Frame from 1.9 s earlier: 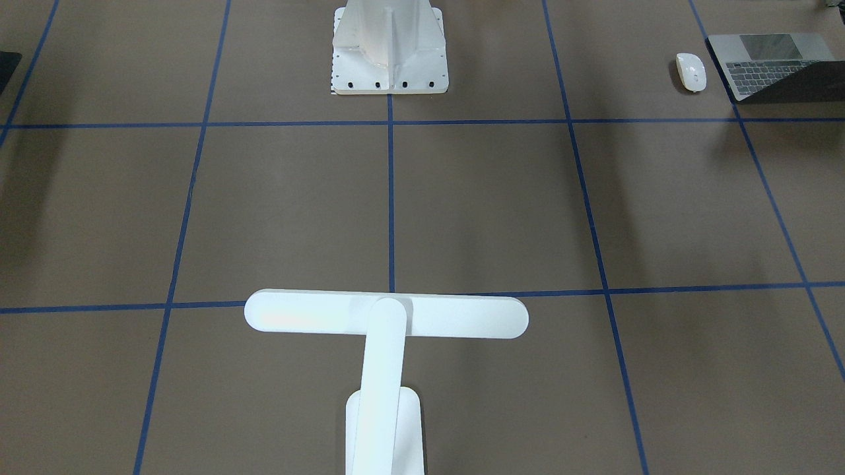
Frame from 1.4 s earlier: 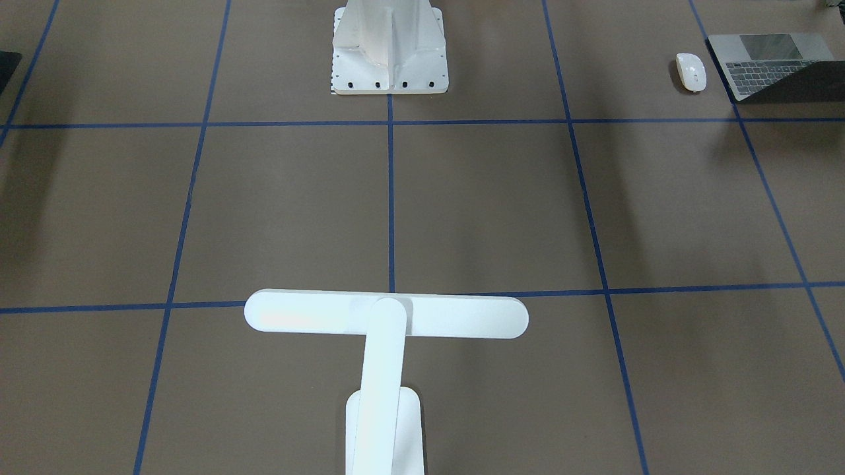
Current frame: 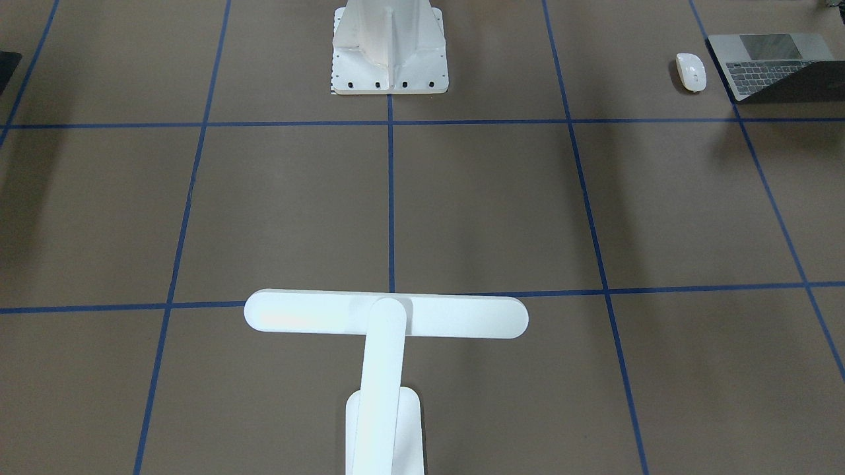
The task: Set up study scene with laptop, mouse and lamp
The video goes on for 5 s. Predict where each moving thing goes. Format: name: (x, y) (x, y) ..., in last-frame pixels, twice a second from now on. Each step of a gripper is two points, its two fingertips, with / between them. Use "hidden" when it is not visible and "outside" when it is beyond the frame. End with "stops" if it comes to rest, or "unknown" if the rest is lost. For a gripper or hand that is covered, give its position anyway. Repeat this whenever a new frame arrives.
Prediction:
grey laptop: (782, 71) (782, 71) (782, 71) (782, 71) (782, 71) (782, 71) (783, 72) (786, 73) (788, 75) (796, 98) (807, 136)

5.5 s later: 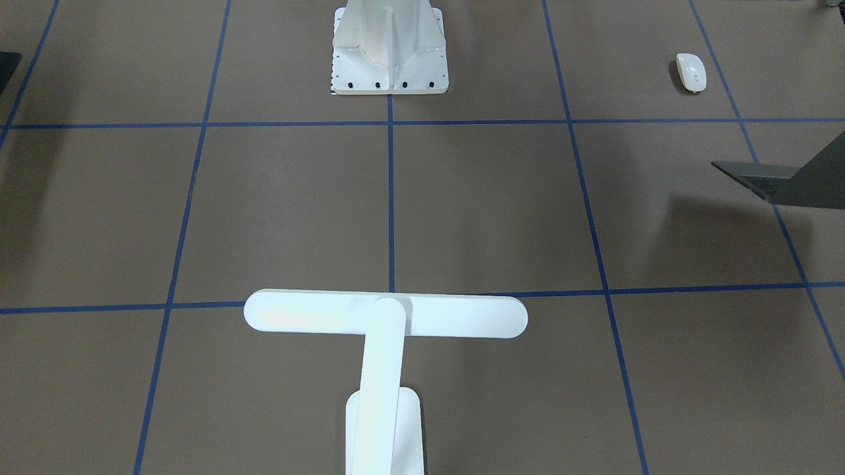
grey laptop: (819, 177) (770, 183) (675, 201) (576, 220) (520, 239) (501, 250) (495, 258) (493, 263) stops
robot's left gripper: outside outside (720, 179)/(721, 182) (588, 191)/(588, 194) (530, 245)/(530, 248) (518, 283)/(518, 286) (511, 296)/(511, 299) (509, 302)/(510, 308) (528, 268)/(538, 329) (647, 222)/(648, 271) (796, 217)/(785, 242)

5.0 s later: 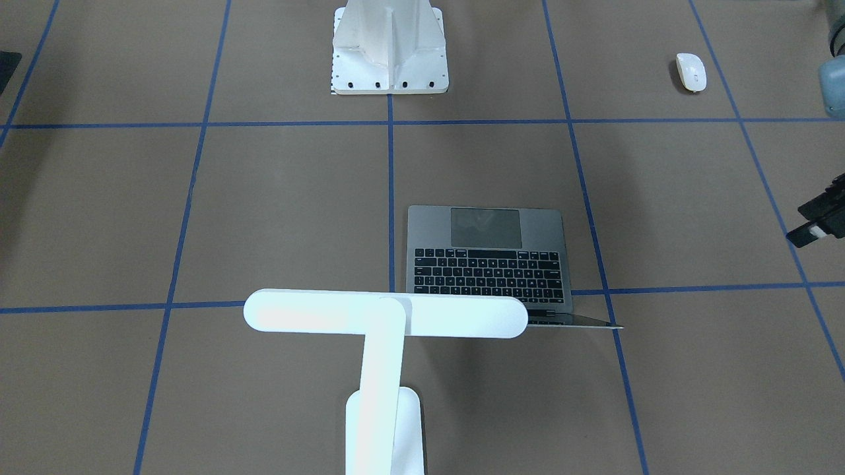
robot's left gripper: (796, 217)/(786, 242) outside outside outside outside outside stops

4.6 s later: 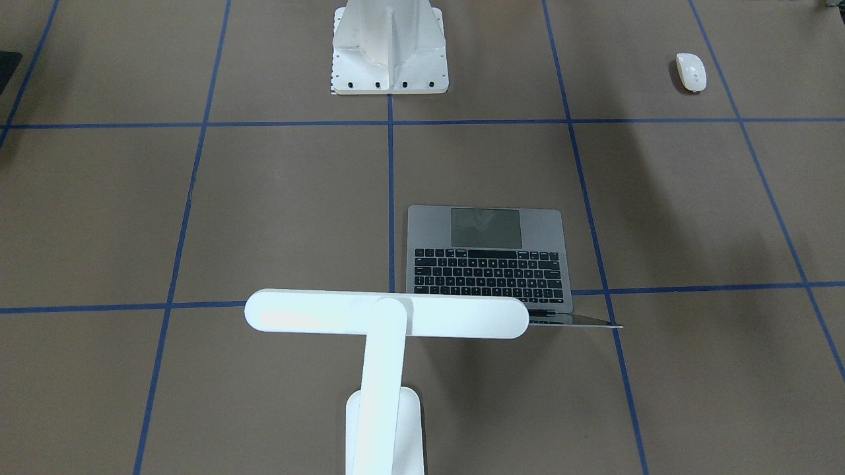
black mouse pad: (5, 70) (5, 69) (5, 69) (5, 68) (6, 71) (7, 87) (9, 104) (24, 138) (53, 188) (100, 216) (181, 202)
robot's right gripper: outside outside outside outside outside outside outside outside outside (65, 202)/(65, 202) (161, 198)/(161, 198)

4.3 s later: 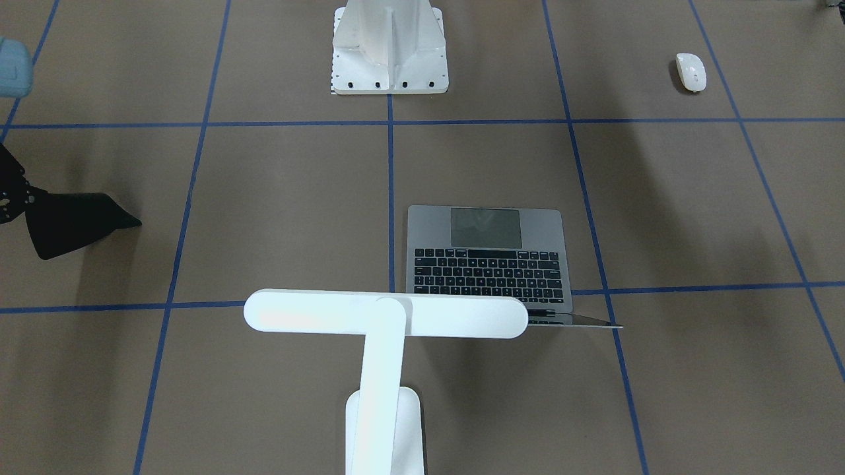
black mouse pad: (73, 220) (153, 207) (234, 193) (294, 194) (308, 230) (320, 255) (330, 263) (336, 267) stops
robot's right gripper: (39, 197)/(39, 197) (128, 206)/(128, 205) (227, 172)/(227, 172) (286, 180)/(286, 180) (305, 231)/(305, 231) (333, 274)/(333, 274) (342, 286)/(342, 286) (346, 294)/(343, 281) (348, 299)/(333, 260) (288, 274)/(257, 240) (173, 253)/(124, 232)

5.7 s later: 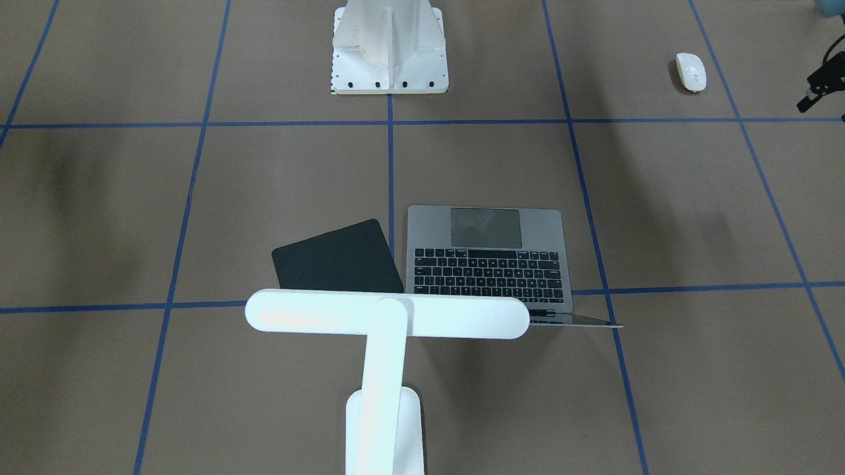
white computer mouse: (691, 71) (691, 71) (691, 71) (691, 71) (691, 71) (691, 71) (691, 71) (685, 66) (675, 57) (654, 56) (612, 74)
robot's left gripper: (841, 121)/(800, 110) (769, 103)/(729, 97) (729, 85)/(691, 80) (721, 70)/(683, 66) (717, 72)/(681, 67) (708, 70)/(673, 65) (702, 70)/(676, 66) (699, 64)/(677, 60) (685, 48)/(663, 43) (663, 53)/(641, 48) (611, 73)/(587, 70)

